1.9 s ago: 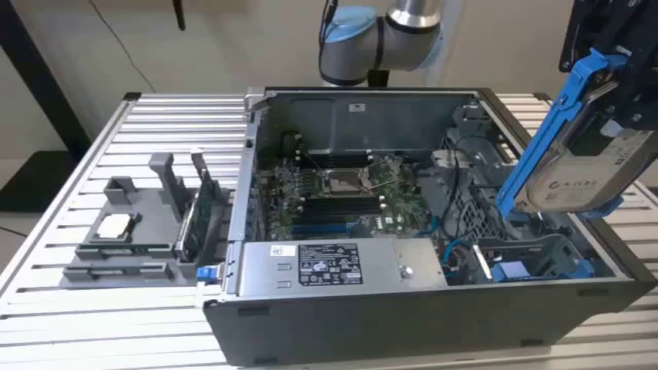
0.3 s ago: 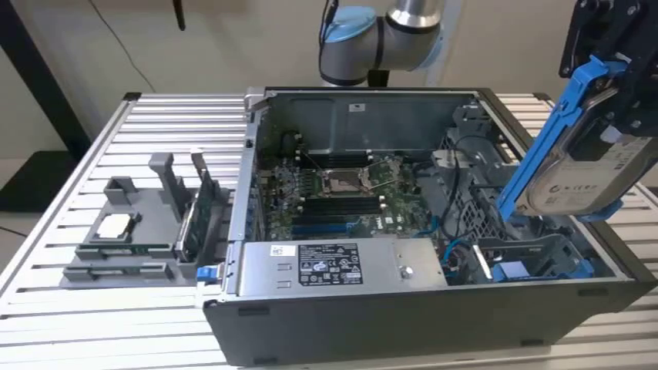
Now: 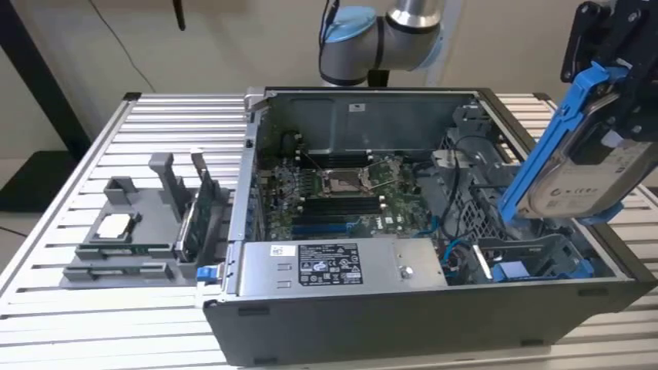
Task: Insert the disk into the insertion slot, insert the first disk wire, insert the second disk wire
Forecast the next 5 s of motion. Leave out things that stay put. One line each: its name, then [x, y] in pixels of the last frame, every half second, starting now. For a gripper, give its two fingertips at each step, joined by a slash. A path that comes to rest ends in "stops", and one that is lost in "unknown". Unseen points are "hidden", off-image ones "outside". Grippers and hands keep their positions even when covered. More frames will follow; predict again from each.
hard disk in blue caddy: [595, 151] [595, 159] [590, 168] [583, 176] [576, 183] [568, 191] [560, 198] [556, 201] [553, 204] [550, 207] [548, 209]
gripper: [565, 144]/[582, 161] [566, 152]/[582, 169] [563, 160]/[578, 177] [558, 167]/[574, 185] [554, 174]/[569, 192] [549, 181]/[563, 199] [545, 188]/[558, 205] [540, 194]/[553, 212] [535, 200]/[548, 217] stops

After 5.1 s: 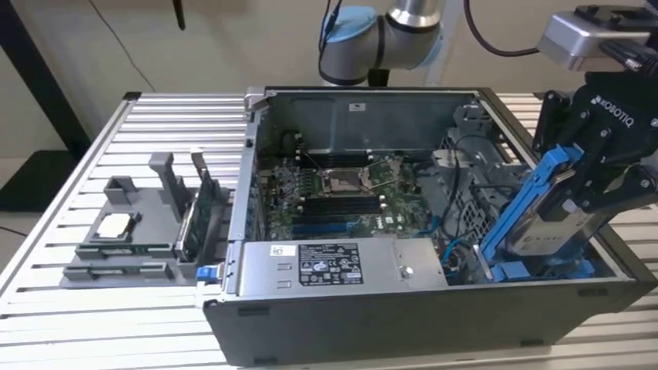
hard disk in blue caddy: [547, 210] [544, 213] [542, 216] [532, 232] [520, 255] [513, 270] stops
gripper: [537, 200]/[549, 217] [536, 202]/[549, 219] [531, 207]/[543, 224] [525, 208]/[537, 226] [524, 203]/[540, 226] [526, 196]/[543, 219] [520, 190]/[536, 212] [517, 185]/[532, 206] stops

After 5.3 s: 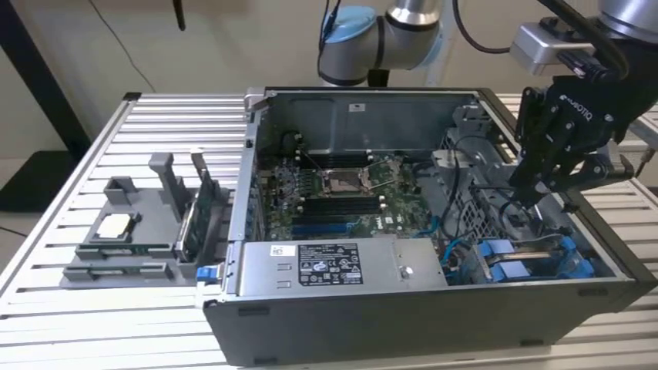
gripper: [515, 182]/[528, 201] [514, 183]/[524, 197] [516, 186]/[521, 194] [518, 189]/[522, 195] [519, 190]/[523, 196] [522, 194]/[526, 200] [531, 206]/[535, 212] [542, 220]/[546, 227] [548, 227]/[553, 234] stops

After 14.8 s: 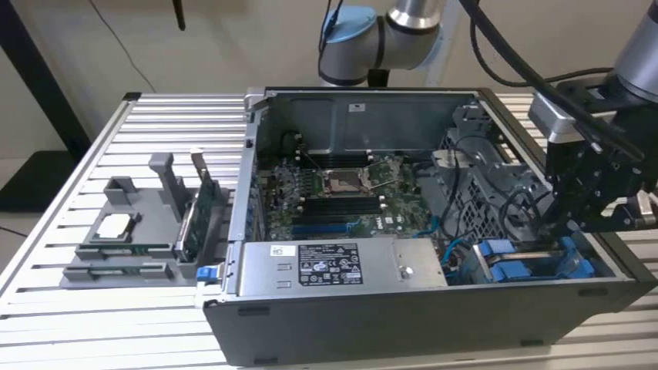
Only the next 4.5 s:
gripper: [551, 221]/[559, 233] [555, 216]/[563, 228] [556, 215]/[565, 227] [557, 215]/[566, 227] [560, 214]/[569, 226] [564, 212]/[573, 224] [570, 206]/[579, 218] [574, 201]/[583, 213] stops

